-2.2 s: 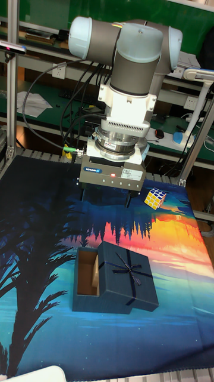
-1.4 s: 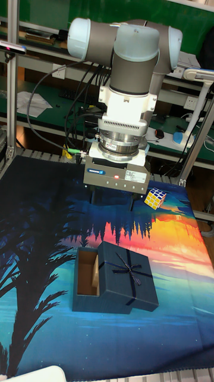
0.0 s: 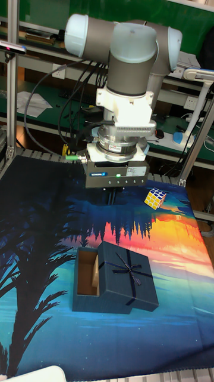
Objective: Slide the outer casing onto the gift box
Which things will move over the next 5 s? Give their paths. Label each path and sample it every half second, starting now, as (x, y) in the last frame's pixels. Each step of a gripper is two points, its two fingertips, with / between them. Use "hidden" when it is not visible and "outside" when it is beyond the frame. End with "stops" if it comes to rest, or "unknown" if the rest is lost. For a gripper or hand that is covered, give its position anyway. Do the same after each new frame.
robot gripper: (108, 204)/(112, 204) (110, 206)/(114, 205) (111, 207)/(115, 205) (111, 206)/(115, 205) (110, 206)/(114, 205) (110, 206)/(114, 204) (110, 205)/(114, 204) (113, 204)/(117, 203) (115, 203)/(119, 202) (114, 205)/(118, 204) (111, 209)/(115, 208)

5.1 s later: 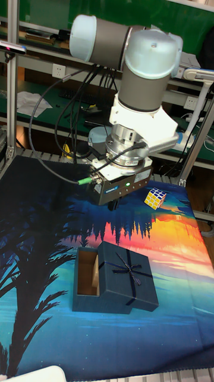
robot gripper: (111, 210)/(115, 209) (125, 216)/(129, 215) (145, 223)/(149, 221) (164, 230)/(168, 228) (173, 237)/(177, 236) (182, 245)/(186, 243) (189, 251)/(193, 249) (192, 253)/(197, 252) (190, 252)/(194, 251) (187, 251)/(191, 251) (186, 252)/(190, 252)

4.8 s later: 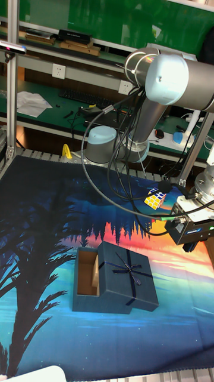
robot gripper: (185, 251)/(190, 250) (186, 254)/(191, 254) (188, 250)/(193, 249) (190, 246)/(194, 245) (192, 245)/(196, 244) (194, 249)/(198, 248) (195, 253)/(200, 252) (190, 263)/(194, 262) (184, 274)/(189, 273) (179, 282)/(184, 282) (175, 285)/(179, 286)

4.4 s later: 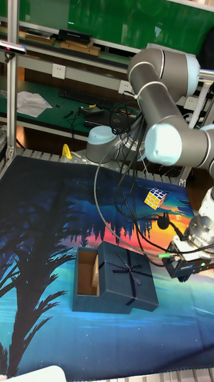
robot gripper: (180, 281)/(185, 281) (176, 285)/(180, 285) (172, 288)/(176, 290) (171, 291)/(176, 293) (169, 289)/(173, 291) (166, 286)/(170, 289) (163, 287)/(167, 290) (160, 288)/(164, 290) (159, 286)/(163, 289) (157, 285)/(161, 288) (156, 286)/(160, 289)

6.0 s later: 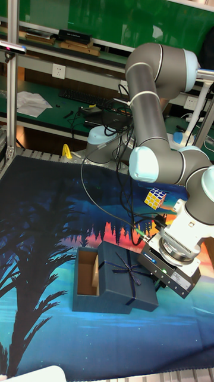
blue lid with ribbon bow: (126, 276) (124, 276) (120, 275) (116, 274) (112, 273) (109, 273) (105, 272) (100, 272) (96, 271) (94, 271) (93, 272)
blue gift box base: (102, 281) (102, 281) (102, 281) (102, 281) (102, 281) (101, 281) (100, 281) (96, 280) (92, 280) (90, 280) (89, 280)
robot gripper: (151, 289)/(155, 291) (150, 288)/(154, 291) (147, 285)/(151, 288) (144, 283)/(148, 286) (141, 281)/(145, 284) (138, 279)/(142, 282) (134, 277)/(138, 280) (130, 275)/(134, 278) (126, 274)/(130, 277) (124, 273)/(128, 276) (121, 273)/(125, 276)

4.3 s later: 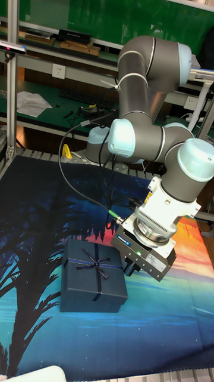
blue lid with ribbon bow: (94, 271) (93, 272) (93, 272) (94, 273) (97, 273) stops
blue gift box base: (90, 280) (89, 280) (88, 280) (86, 280) (85, 280) stops
robot gripper: (125, 273)/(129, 276) (122, 273)/(126, 276) (119, 274)/(123, 276) (118, 275)/(122, 278) (120, 277)/(124, 280) (127, 280)/(131, 283) (138, 284)/(142, 287) (149, 289)/(153, 292) (141, 290)/(145, 293) (133, 291)/(137, 294) (127, 289)/(131, 292)

